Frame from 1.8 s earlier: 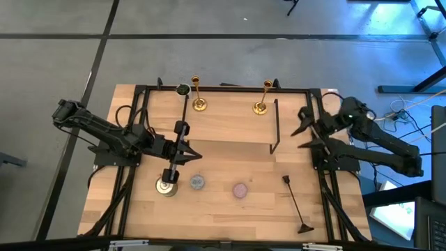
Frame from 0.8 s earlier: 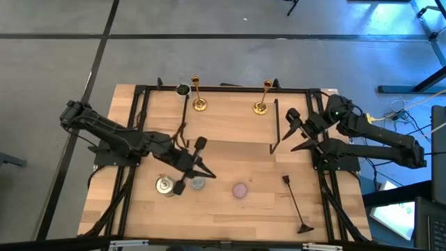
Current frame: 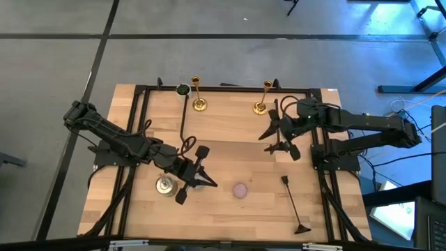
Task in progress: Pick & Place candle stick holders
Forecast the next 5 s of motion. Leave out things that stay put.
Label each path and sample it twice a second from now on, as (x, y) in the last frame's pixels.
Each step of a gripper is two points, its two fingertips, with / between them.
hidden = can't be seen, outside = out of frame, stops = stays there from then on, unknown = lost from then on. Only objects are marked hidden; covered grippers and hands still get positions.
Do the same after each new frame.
robot's left gripper: (217, 186)/(217, 186) (217, 186)/(217, 186) (217, 186)/(217, 186) (217, 186)/(217, 186) (217, 186)/(217, 186) (217, 186)/(217, 186) (217, 187)/(216, 187) (217, 186)/(217, 186) (219, 181)/(219, 181) (221, 179)/(221, 179) (221, 197)/(221, 197)
robot's right gripper: (264, 151)/(258, 141) (264, 165)/(257, 154) (261, 165)/(255, 154) (259, 168)/(252, 157) (256, 165)/(251, 153) (250, 165)/(246, 153) (245, 174)/(241, 164) (248, 183)/(243, 173) (249, 185)/(245, 174) (254, 196)/(251, 185) (266, 213)/(263, 202)

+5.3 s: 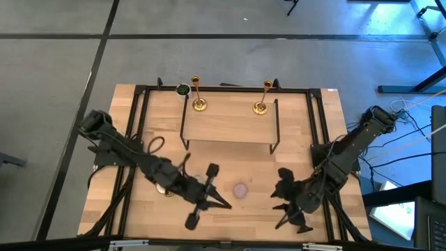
robot's left gripper: (232, 208)/(232, 208) (246, 222)/(246, 222) (247, 216)/(247, 216) (249, 211)/(249, 211) (246, 207)/(246, 207) (245, 210)/(245, 210) (244, 206)/(244, 206) (241, 212)/(241, 212) (239, 207)/(239, 207) (229, 202)/(229, 202) (193, 188)/(193, 188)
robot's right gripper: (273, 207)/(272, 196) (280, 184)/(282, 174) (290, 167)/(296, 159) (290, 178)/(295, 170) (281, 185)/(282, 175) (287, 194)/(280, 185) (278, 178)/(274, 167) (284, 181)/(278, 172) (279, 173)/(274, 163) stops

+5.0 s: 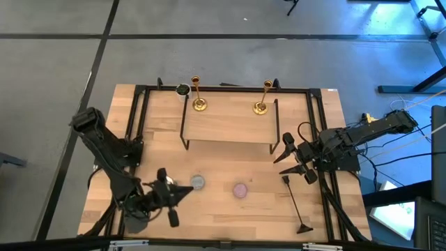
robot's left gripper: (193, 188)/(193, 188) (206, 187)/(207, 190) (196, 183)/(198, 191) (193, 179)/(194, 188) (194, 181)/(195, 190) (195, 178)/(197, 187) (195, 180)/(196, 188) (194, 175)/(197, 187) (195, 175)/(199, 190) (199, 175)/(202, 190) (200, 174)/(204, 189)

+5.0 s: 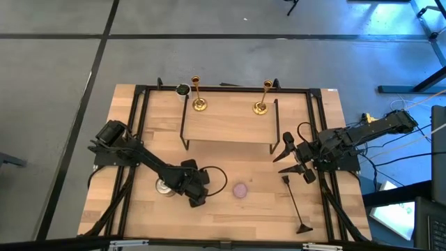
robot's left gripper: (200, 174)/(204, 189) (201, 174)/(204, 189) (200, 177)/(203, 191) (199, 178)/(202, 191) (208, 172)/(211, 186) (208, 142)/(213, 156) (201, 125)/(209, 136) (199, 120)/(207, 131) stops

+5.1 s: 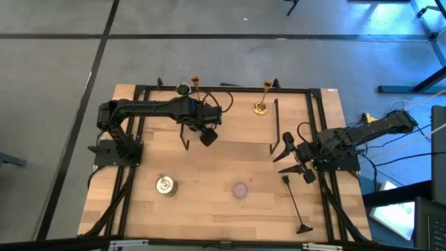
robot's left gripper: (196, 121)/(206, 133) (195, 118)/(206, 131) (194, 118)/(205, 130) (194, 116)/(205, 129) (216, 130)/(222, 146) (213, 157)/(215, 165) (216, 184)/(218, 190) (218, 187)/(220, 189) (214, 192)/(214, 192) stops
robot's right gripper: (278, 172)/(273, 162) (278, 172)/(273, 162) (278, 172)/(273, 162) (278, 172)/(273, 162) (278, 172)/(273, 162) (278, 172)/(273, 163) (279, 188)/(272, 179) (271, 209)/(262, 200) (250, 199)/(247, 189) (246, 197)/(244, 182) (243, 197)/(242, 181)

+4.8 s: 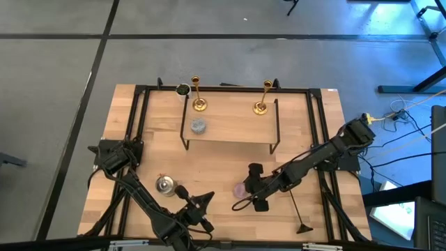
pink round candle holder: (240, 190) (240, 190) (240, 190) (240, 190) (240, 190) (240, 190) hidden hidden (264, 135) (263, 130) hidden
robot's right gripper: (246, 198)/(244, 182) (242, 197)/(241, 181) (239, 198)/(239, 182) (238, 198)/(238, 182) (238, 197)/(239, 182) (238, 196)/(240, 182) (240, 194)/(242, 180) (253, 173)/(255, 157) (260, 143)/(266, 128) (259, 138)/(264, 124) (260, 134)/(267, 122)

